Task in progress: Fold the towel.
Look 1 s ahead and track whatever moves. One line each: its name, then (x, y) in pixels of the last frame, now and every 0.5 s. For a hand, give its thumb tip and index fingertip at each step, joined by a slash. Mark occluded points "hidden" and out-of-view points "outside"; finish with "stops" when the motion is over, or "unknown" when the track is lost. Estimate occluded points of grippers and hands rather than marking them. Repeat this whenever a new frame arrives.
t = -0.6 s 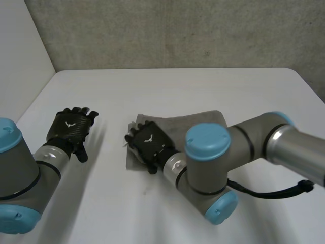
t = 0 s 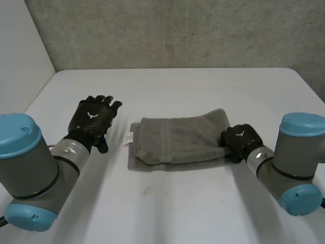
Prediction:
gray towel: (178, 141) (162, 144) (164, 146)
left robot hand: (104, 150)/(120, 104) (101, 148)/(115, 99) (133, 151)/(143, 104)
right robot hand: (225, 154)/(222, 137) (136, 156)/(128, 145) (180, 147)/(168, 114)

